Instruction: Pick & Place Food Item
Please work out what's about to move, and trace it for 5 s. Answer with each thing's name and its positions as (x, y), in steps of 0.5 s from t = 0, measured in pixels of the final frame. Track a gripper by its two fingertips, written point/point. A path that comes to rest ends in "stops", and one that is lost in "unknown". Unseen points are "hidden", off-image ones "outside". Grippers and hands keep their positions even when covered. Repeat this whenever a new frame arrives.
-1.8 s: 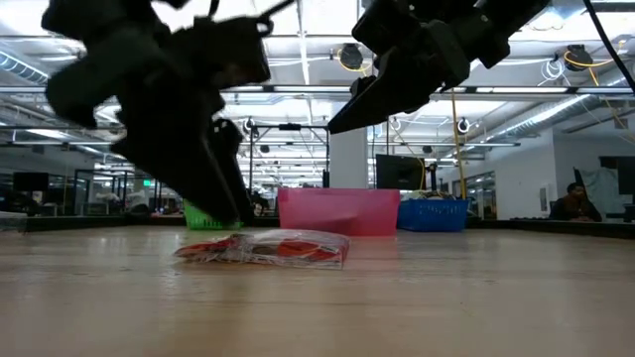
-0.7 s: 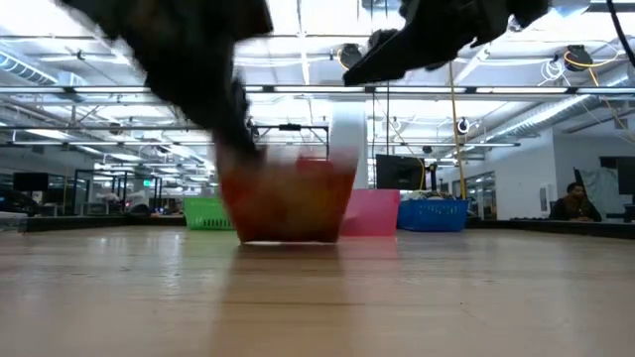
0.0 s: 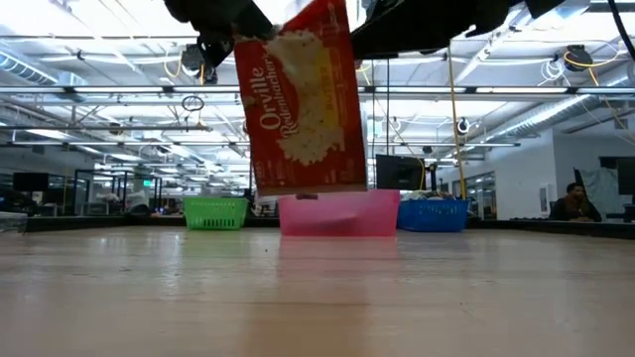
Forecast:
red popcorn bag: (303, 105) (301, 110) (299, 112) (306, 122) (309, 101) (316, 129) (322, 164) (325, 176) (326, 209) (326, 217) (326, 217)
robot's left gripper: (281, 42)/(281, 42) (281, 46)/(281, 46) (280, 48)/(280, 48) (278, 35)/(277, 27) (247, 3)/outside (227, 52)/(222, 39) (233, 73)/(230, 64) (233, 87)/(232, 80) (234, 87)/(232, 79) (217, 97)/(218, 96) (191, 107)/(190, 102)
robot's right gripper: (348, 51)/(334, 57) (337, 57)/(326, 65) (319, 72)/(315, 74) (319, 76)/(318, 77) (326, 50)/(326, 50) (330, 96)/(330, 97) (333, 147)/(333, 148) (339, 161)/(340, 161) (337, 152)/(345, 151) (364, 101)/(377, 106) (425, 94)/(435, 103)

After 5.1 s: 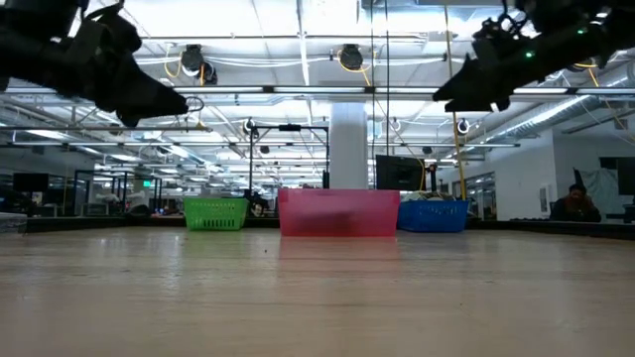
robot's left gripper: (189, 107)/(187, 100) (173, 93)/(168, 82) (169, 88)/(164, 77) stops
robot's right gripper: (433, 94)/(443, 104) (456, 81)/(461, 97) (463, 89)/(465, 106) (467, 91)/(468, 107) (467, 103)/(468, 118) (471, 109)/(467, 125) (476, 127)/(471, 135) (476, 130)/(472, 141) stops

